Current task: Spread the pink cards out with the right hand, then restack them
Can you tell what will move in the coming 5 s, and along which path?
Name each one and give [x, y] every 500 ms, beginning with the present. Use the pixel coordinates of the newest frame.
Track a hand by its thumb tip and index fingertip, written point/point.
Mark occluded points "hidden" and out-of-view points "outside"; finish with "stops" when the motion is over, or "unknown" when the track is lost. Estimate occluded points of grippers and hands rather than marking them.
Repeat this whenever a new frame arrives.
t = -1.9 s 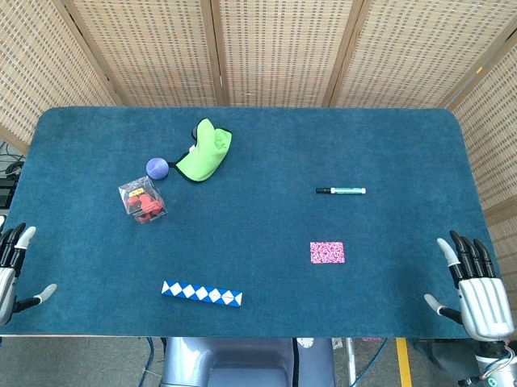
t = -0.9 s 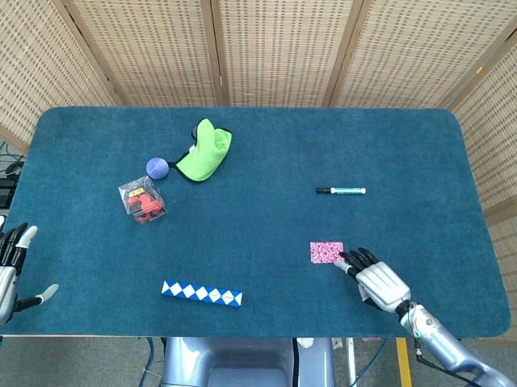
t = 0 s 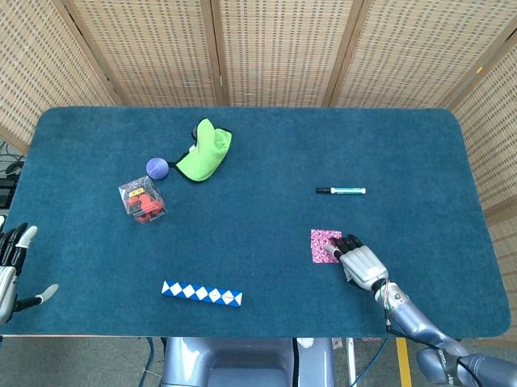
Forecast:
pink patterned card: [326, 240] [338, 224] stops
pink patterned card: [327, 248] [328, 245] [328, 245] [327, 255] [325, 287] stops
right robot hand: [348, 280]/[326, 248] [355, 264]/[336, 231] [346, 272]/[326, 239] [345, 290]/[322, 258] [348, 321]/[318, 289] [342, 282]/[327, 252] [334, 268]/[326, 240] [332, 265]/[324, 236] stops

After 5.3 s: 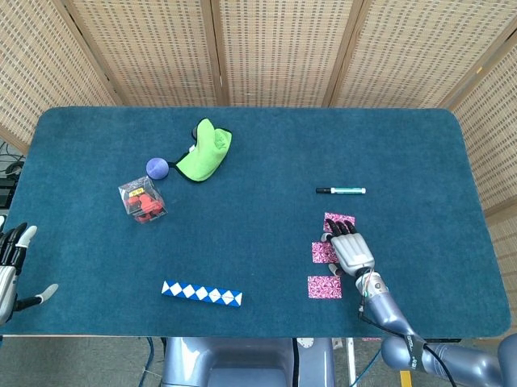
pink patterned card: [328, 252] [328, 252] [328, 252] [327, 252] [326, 259] [325, 271] [324, 284] [323, 285] [324, 289] stops
right robot hand: [330, 265]/[324, 239] [330, 264]/[324, 239] [329, 263]/[323, 239] [329, 263]/[322, 239] [328, 270]/[321, 246] [328, 283]/[320, 258] [327, 296]/[319, 271] [327, 297]/[319, 273] [327, 301]/[319, 277] [326, 303]/[319, 278] [326, 298]/[318, 271]

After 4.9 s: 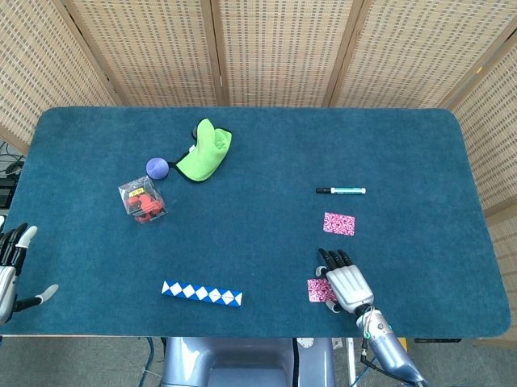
right robot hand: [326, 302]/[318, 275] [325, 285]/[316, 255] [333, 248]/[332, 220] [338, 235]/[338, 210] [337, 236]/[338, 210] [337, 237]/[338, 212] [337, 237]/[338, 213] [337, 237]/[339, 213] [339, 237]/[341, 214] [340, 237]/[341, 215] [337, 245]/[338, 221]

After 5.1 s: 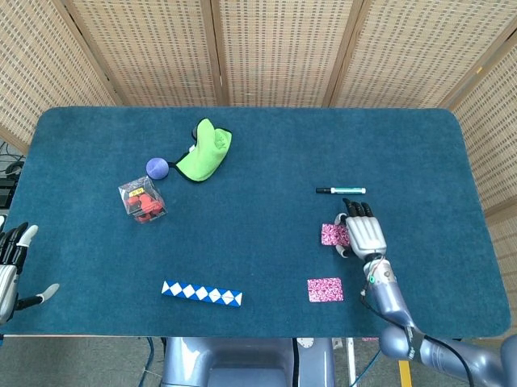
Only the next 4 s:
pink patterned card: [337, 235] [334, 266] [327, 284] [326, 288] stops
right robot hand: [337, 247]/[337, 223] [336, 277]/[332, 254] [331, 295]/[326, 272] [328, 300]/[323, 276] [330, 302]/[324, 278] [330, 302]/[325, 280] [329, 301]/[325, 277] [329, 302]/[324, 276] [335, 295]/[326, 260]

